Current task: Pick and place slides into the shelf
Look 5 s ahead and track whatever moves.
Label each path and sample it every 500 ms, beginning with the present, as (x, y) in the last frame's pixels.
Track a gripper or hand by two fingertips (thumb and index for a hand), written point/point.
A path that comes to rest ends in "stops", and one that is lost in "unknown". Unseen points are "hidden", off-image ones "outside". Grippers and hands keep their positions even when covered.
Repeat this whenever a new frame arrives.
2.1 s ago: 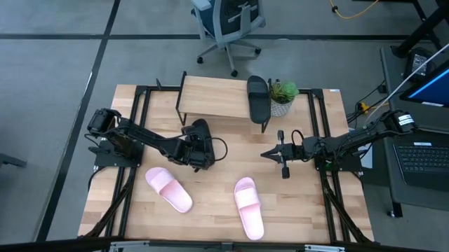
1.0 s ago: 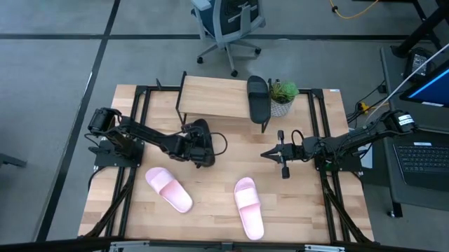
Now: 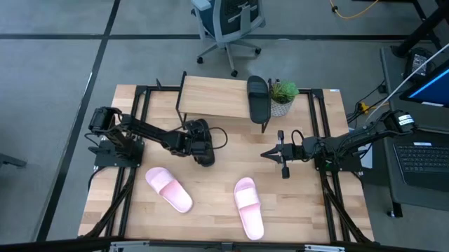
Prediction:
black slide sandal: (203, 143) (203, 143) (203, 144) (203, 146) (207, 152) (213, 154) (215, 139) (218, 125) (221, 112) (225, 104) (230, 95)
robot's left gripper: (201, 134)/(202, 138) (201, 134)/(202, 138) (202, 136)/(202, 137) (202, 140)/(202, 140) (206, 143)/(206, 143) (212, 144)/(212, 144) (212, 136)/(212, 136) (213, 113)/(213, 113) (217, 96)/(217, 96) (222, 84)/(222, 84) (229, 82)/(229, 82)

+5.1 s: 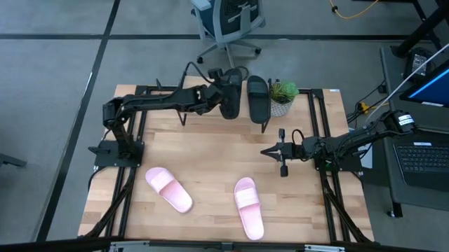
robot's left gripper: (230, 84)/(230, 84) (233, 83)/(233, 83) (235, 87)/(235, 87) (237, 89)/(237, 89) (238, 89)/(238, 90) (238, 88)/(239, 91) (238, 86)/(240, 92) (239, 88)/(240, 95) (241, 92)/(242, 99) (238, 96)/(240, 104) (223, 118)/(225, 126)

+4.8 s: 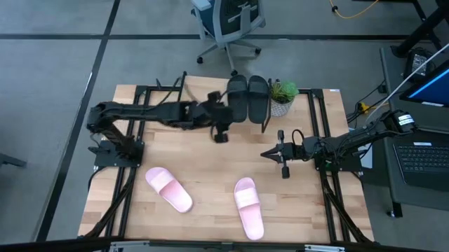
passerby's hand: outside outside outside (79, 122)/(77, 130) (109, 52)/(105, 61) outside outside outside outside outside outside
robot's left gripper: (233, 111)/(234, 119) (208, 130)/(209, 138) (192, 138)/(193, 146) (191, 149)/(191, 158) (189, 145)/(188, 154) (182, 145)/(181, 153) stops
robot's right gripper: (261, 156)/(261, 155) (261, 157)/(261, 157) (261, 157)/(261, 156) (261, 158)/(261, 157) (262, 162)/(262, 161) (261, 171)/(260, 170) (257, 181)/(257, 181) (250, 202)/(250, 202) (242, 195)/(242, 195) stops

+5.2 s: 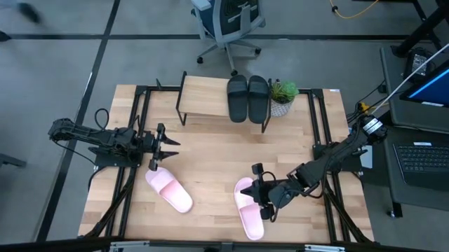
robot's left gripper: (181, 145)/(179, 153) (180, 147)/(178, 155) (176, 150)/(174, 155) (176, 159)/(175, 163) (169, 165)/(169, 168) (159, 173)/(160, 174) (156, 171)/(157, 173) (157, 176)/(158, 178) stops
robot's right gripper: (241, 192)/(241, 192) (247, 188)/(247, 188) (255, 183)/(255, 183) stops

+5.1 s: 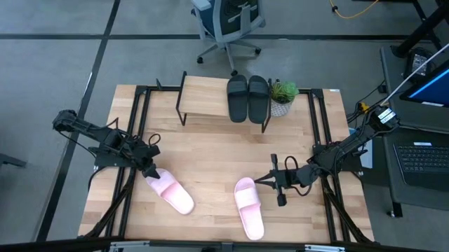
pink slide sandal: (170, 191) (170, 191) (172, 194) (173, 196) (173, 196) (173, 196) (174, 196) (176, 200) (177, 203) (181, 202) (189, 195)
robot's left gripper: (158, 177)/(159, 179) (159, 177)/(160, 179) (163, 180)/(163, 182) (163, 180)/(163, 182) (163, 179)/(164, 182) (164, 181)/(165, 183) (165, 183)/(165, 185) (166, 187)/(166, 189) (166, 191)/(166, 191) (169, 192)/(169, 192) (178, 187)/(178, 187)

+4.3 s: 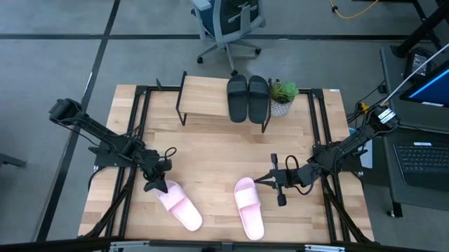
pink slide sandal: (178, 205) (186, 198) (192, 192) (195, 189) (196, 188) (196, 188) (197, 183) (198, 181) stops
robot's left gripper: (168, 193)/(168, 193) (174, 191)/(174, 191) (181, 184)/(181, 184) (182, 183)/(182, 183) (183, 182)/(183, 182) (183, 182)/(183, 182) (185, 178)/(185, 178) (187, 175)/(187, 175) stops
robot's right gripper: (254, 182)/(254, 182) (251, 183)/(251, 183) (236, 182)/(236, 182) (218, 179)/(218, 176) (207, 186)/(206, 183) (204, 193)/(203, 191) (203, 188)/(201, 185) (203, 188)/(201, 183) (202, 178)/(200, 174) stops

